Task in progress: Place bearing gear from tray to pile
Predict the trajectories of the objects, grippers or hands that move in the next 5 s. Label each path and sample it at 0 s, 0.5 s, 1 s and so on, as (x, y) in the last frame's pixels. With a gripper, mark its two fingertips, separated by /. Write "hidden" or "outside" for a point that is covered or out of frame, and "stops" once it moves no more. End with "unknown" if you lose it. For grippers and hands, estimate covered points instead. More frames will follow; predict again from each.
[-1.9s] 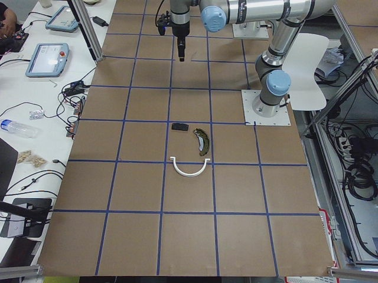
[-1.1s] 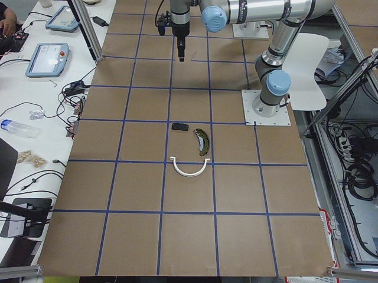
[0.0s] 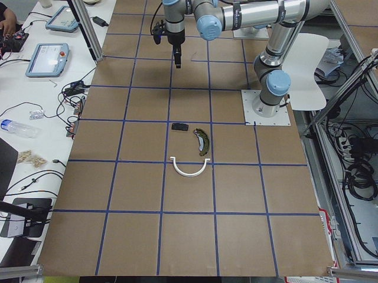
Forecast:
robot's left gripper: (179, 68)/(178, 56) (178, 68)/(177, 56) (179, 71)/(178, 58) (179, 71)/(179, 59) (177, 74)/(176, 62) (174, 76)/(175, 65) (177, 76)/(180, 66) (178, 78)/(181, 67) (178, 79)/(181, 70) (179, 79)/(181, 72) (180, 78)/(181, 74)
robot's right gripper: (175, 23)/(174, 21) (178, 52)/(178, 49) (180, 70)/(180, 67) (180, 66)/(179, 60) (174, 24)/(176, 16) outside outside outside outside outside outside

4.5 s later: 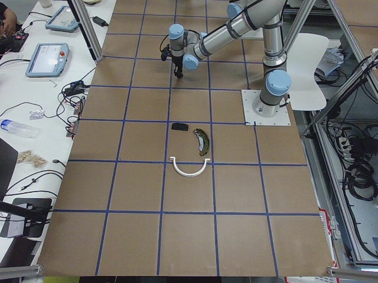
small black bearing gear: (181, 75) (181, 75) (179, 76) (176, 77) (171, 95) (169, 113) (175, 129) (179, 136) (180, 138) stops
robot's left gripper: (179, 79)/(181, 72) (180, 78)/(181, 74) (180, 78)/(181, 75) (176, 78)/(177, 75) (167, 90)/(167, 87) (169, 116)/(169, 113) (176, 134)/(176, 130) (178, 138)/(178, 134) (179, 139)/(180, 135) (180, 141)/(180, 135) (174, 141)/(174, 127)
robot's right gripper: outside outside outside outside outside outside outside outside (170, 23)/(171, 21) (179, 51)/(180, 49) (183, 61)/(183, 59)

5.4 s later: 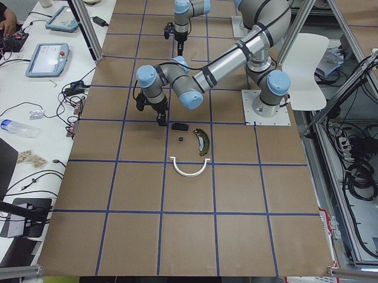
small black bearing gear: (180, 55) (181, 60) (182, 65) (182, 68) (182, 68) (182, 68) (182, 68) (179, 71) (172, 80) (164, 89) (165, 108)
robot's left gripper: (166, 126)/(167, 111) (159, 99)/(162, 87) (164, 75)/(167, 63) (170, 67)/(172, 57) (179, 72)/(181, 62) (181, 73)/(182, 65) (181, 73)/(182, 65) (182, 70)/(182, 68) (177, 70)/(177, 68) (165, 86)/(165, 82) (166, 117)/(166, 113)
robot's right gripper: (181, 60)/(182, 52) (173, 28)/(173, 19) (178, 0)/outside outside outside outside outside stops

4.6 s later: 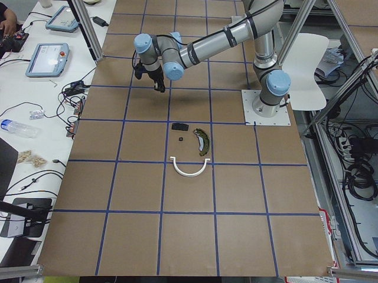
small black bearing gear: (162, 90) (166, 112) (169, 135) (174, 142) (179, 146) (181, 145) stops
robot's left gripper: (164, 91)/(164, 87) (167, 122)/(167, 118) (172, 137)/(172, 133) (177, 143)/(177, 139) (181, 144)/(181, 140) (182, 144)/(182, 140) (182, 147)/(182, 138) (173, 142)/(174, 127) (163, 109)/(164, 93) (162, 71)/(166, 57) (173, 58)/(176, 46)

